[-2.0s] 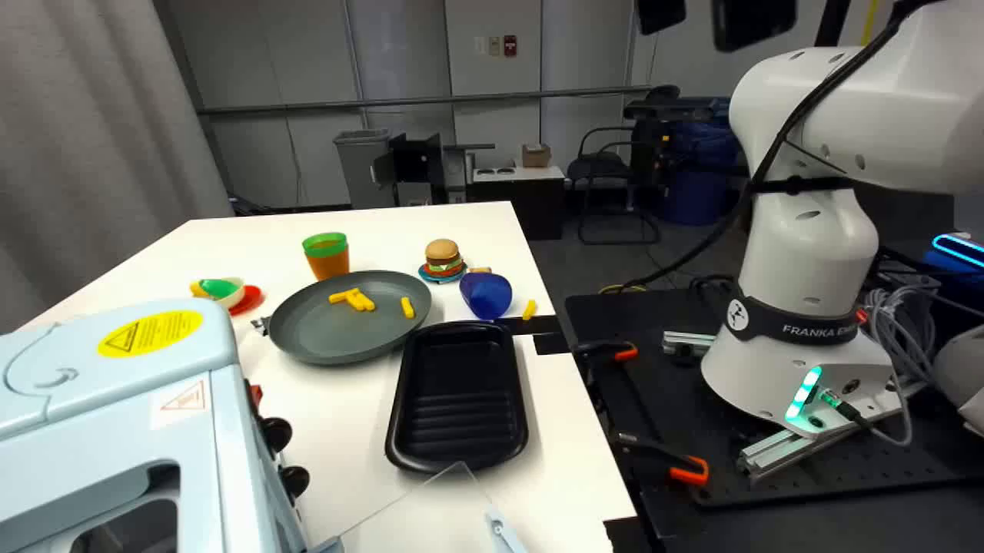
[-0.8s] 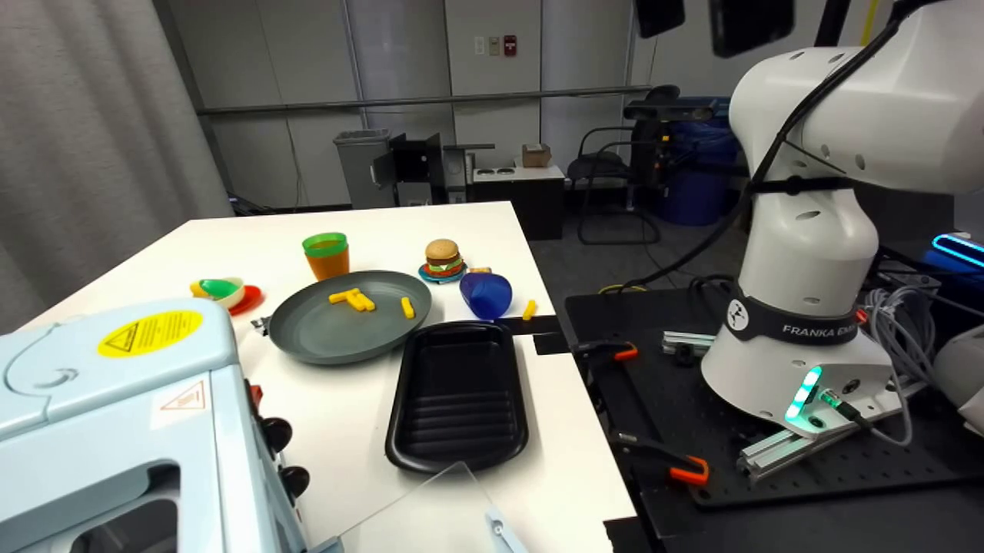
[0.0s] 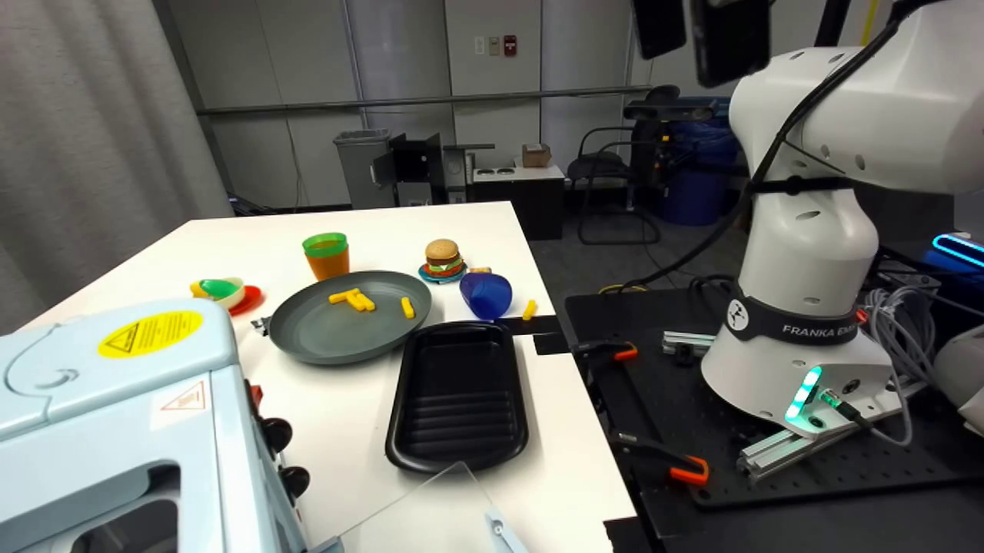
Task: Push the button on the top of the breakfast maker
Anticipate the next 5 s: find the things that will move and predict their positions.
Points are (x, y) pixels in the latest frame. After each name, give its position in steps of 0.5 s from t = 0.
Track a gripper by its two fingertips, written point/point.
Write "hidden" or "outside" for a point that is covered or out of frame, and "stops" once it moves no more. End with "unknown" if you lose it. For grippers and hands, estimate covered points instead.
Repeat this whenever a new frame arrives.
black robot gripper: (733, 75)/(663, 51) (648, 98)/(634, 92) (552, 100)/(550, 97) (432, 71)/(433, 68) (320, 54)/(324, 52) (261, 40)/(267, 39) (203, 26)/(211, 25) (194, 35)/(203, 34) (142, 77)/(153, 76) (88, 109)/(101, 106) (39, 134)/(51, 130)

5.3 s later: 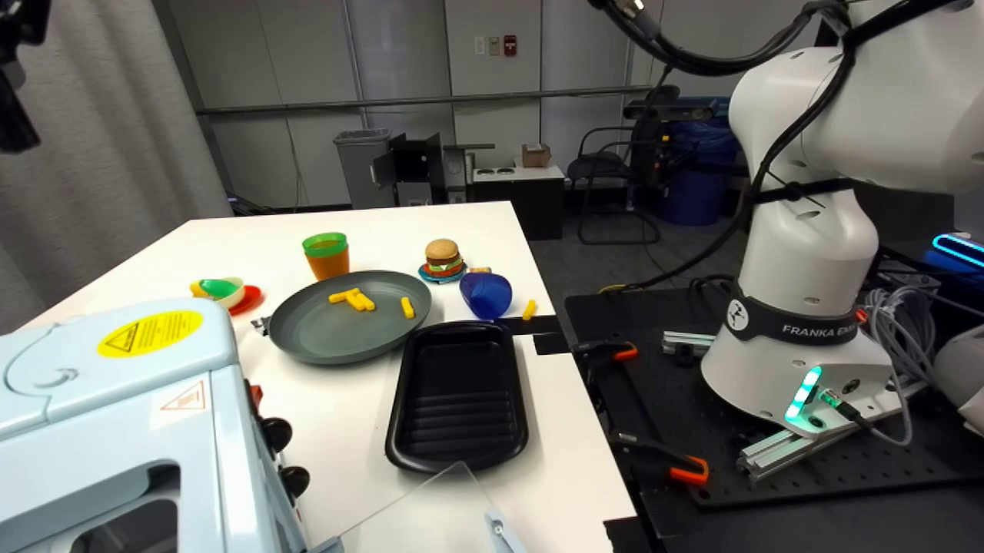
black robot gripper: (6, 151)/(18, 146) (19, 218)/(32, 212) (0, 244)/(11, 235) (3, 255)/(15, 247) (6, 266)/(19, 258) (9, 278)/(23, 270) (8, 296)/(22, 288) (6, 314)/(20, 305) (22, 335)/(37, 325) (17, 353)/(32, 342) (13, 361)/(28, 350)

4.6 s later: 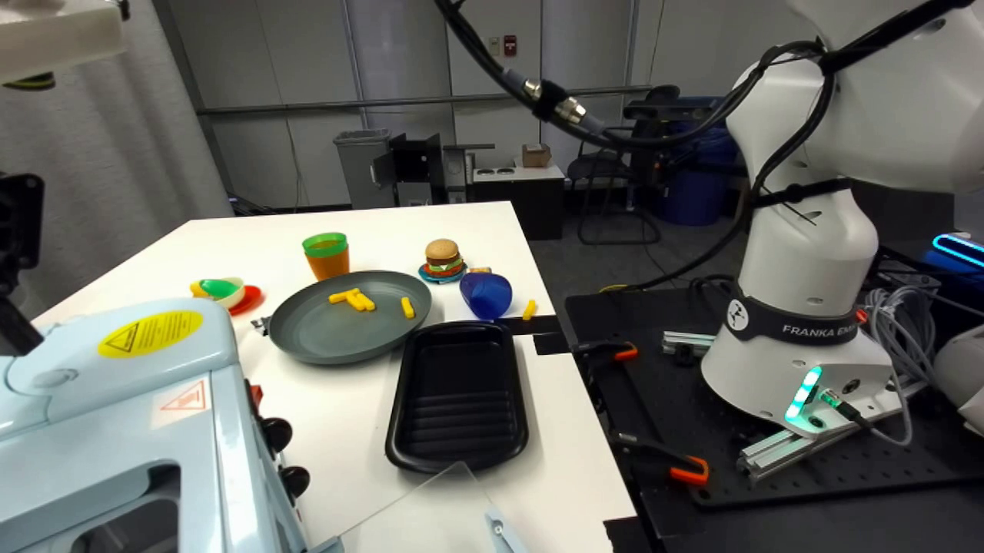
black robot gripper: (15, 356)/(31, 346) (12, 362)/(27, 351) (16, 363)/(31, 352) (27, 367)/(42, 356) (38, 371)/(52, 361) (45, 364)/(59, 355) (70, 297)/(84, 289) (95, 229)/(109, 223) (168, 210)/(178, 206) (225, 219)/(234, 214) (258, 227)/(266, 221)

